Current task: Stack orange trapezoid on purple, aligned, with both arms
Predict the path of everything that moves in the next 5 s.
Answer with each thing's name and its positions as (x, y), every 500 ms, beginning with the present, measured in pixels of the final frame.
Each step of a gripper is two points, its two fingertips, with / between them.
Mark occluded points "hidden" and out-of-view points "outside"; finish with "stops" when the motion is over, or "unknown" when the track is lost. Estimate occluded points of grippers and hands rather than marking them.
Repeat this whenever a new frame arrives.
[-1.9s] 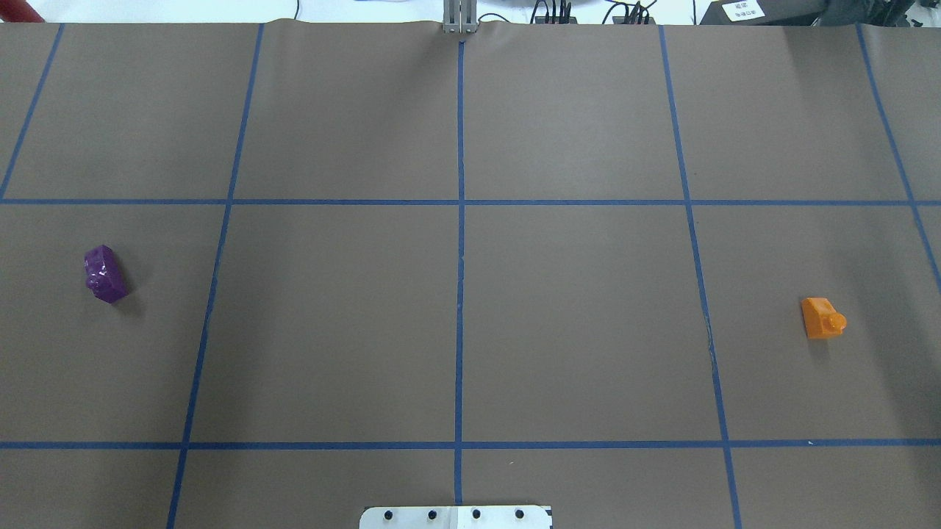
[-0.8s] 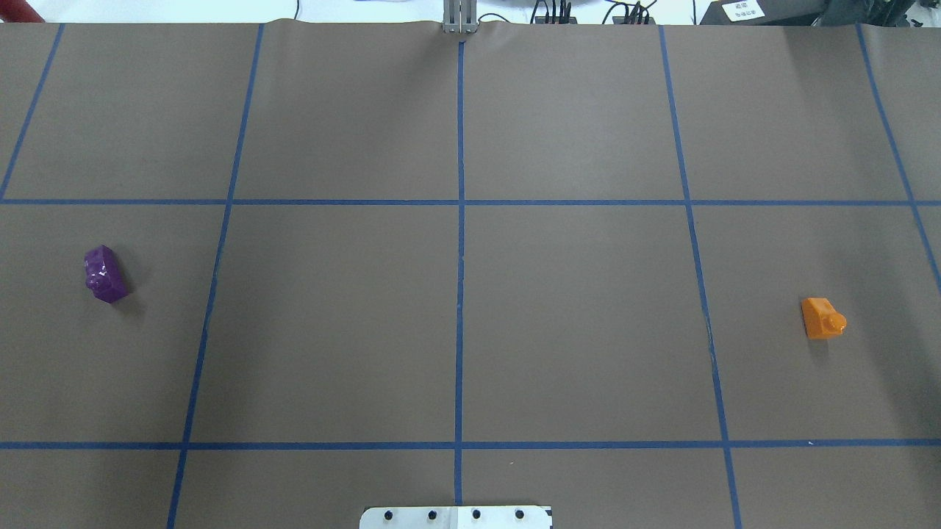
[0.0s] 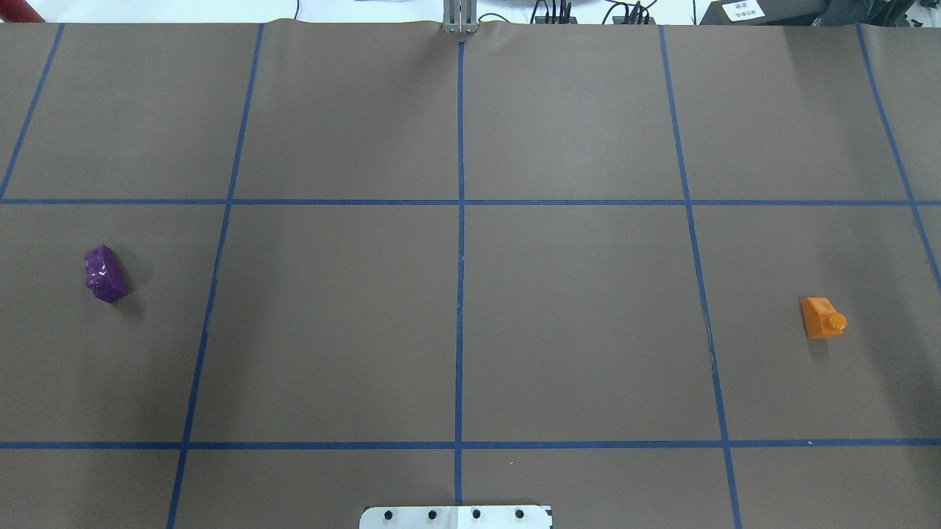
purple trapezoid block: (106, 275) (106, 275) (106, 275) (106, 275) (106, 274) (135, 254) (270, 256) (395, 275) (452, 283) stops
robot's left gripper: outside outside/(43, 266) (42, 277)/(100, 265) (68, 277)/(124, 267) (88, 284)/(129, 276) (125, 269)/(145, 266) (259, 264)/(278, 264) (390, 288)/(410, 290) (446, 296)/(466, 297) (450, 298)/(470, 300) (439, 297)/(479, 300)

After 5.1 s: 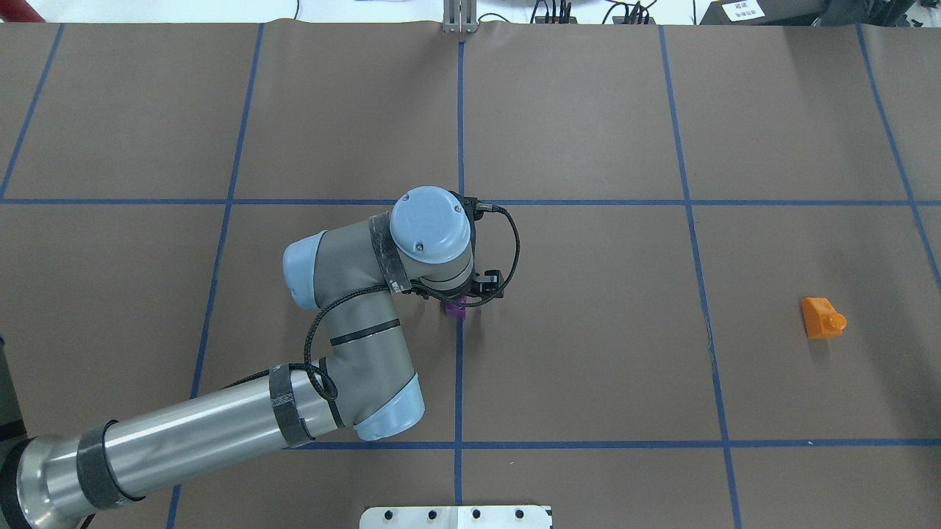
orange trapezoid block: (822, 317) (822, 317) (822, 317) (822, 317) (822, 317) (822, 317) (822, 317) (795, 307) (754, 291) (714, 275) (643, 251)
robot's left gripper: (433, 295)/(482, 298) (389, 265)/(448, 275) (202, 217)/(262, 241) (28, 174)/(83, 203) (8, 172)/(64, 201) (12, 175)/(67, 204) stops
robot's right gripper: outside outside (914, 252)/outside (845, 281)/(901, 280) (822, 301)/(876, 301) (811, 317)/(859, 316) (807, 325)/(848, 323) (809, 327)/(829, 326) (775, 304)/(793, 302) (705, 286)/(723, 283) (632, 261)/(651, 259)

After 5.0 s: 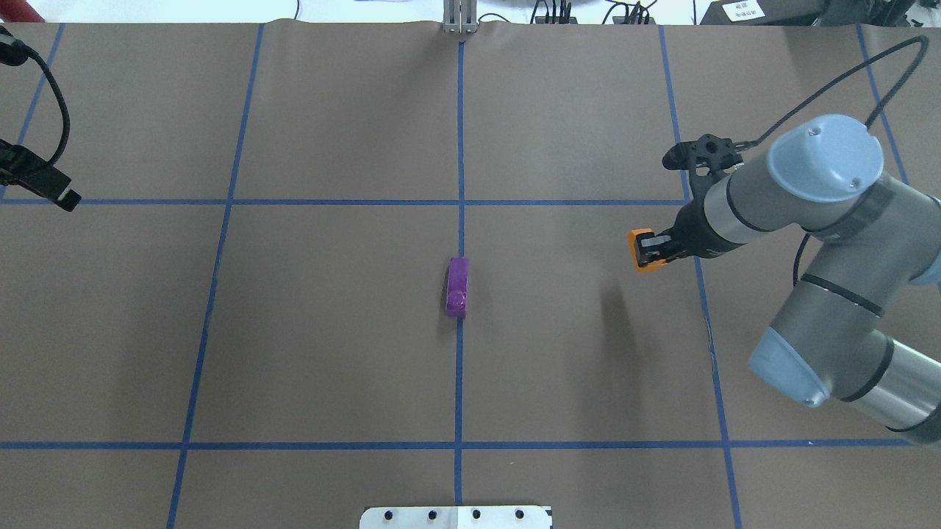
orange trapezoid block: (648, 250) (549, 266) (476, 276) (459, 281) (458, 283) (458, 284) stops
robot's right gripper: (637, 262)/(656, 259) (536, 277)/(557, 276) (451, 283)/(472, 284) (447, 289)/(468, 289) (444, 291)/(466, 291) (443, 292)/(464, 292) (444, 294)/(465, 294) (446, 295)/(467, 295) stops

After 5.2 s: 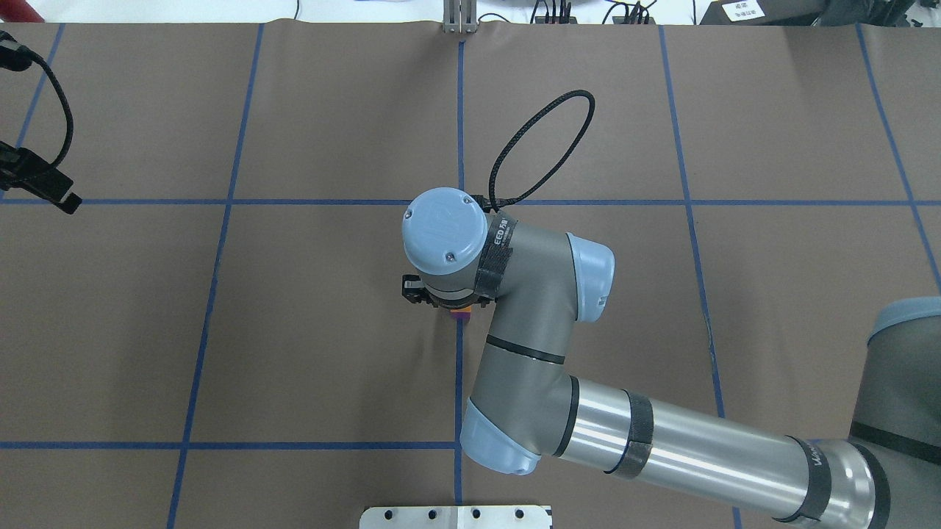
robot's left gripper: (17, 184)/(75, 207) (14, 186)/(72, 208) outside/(44, 229) outside outside outside outside outside outside stops
robot's right gripper: (436, 301)/(477, 301) (431, 283)/(490, 284) (482, 222)/(541, 225) (633, 189)/(690, 182) (843, 171)/(896, 152) outside outside outside outside stops

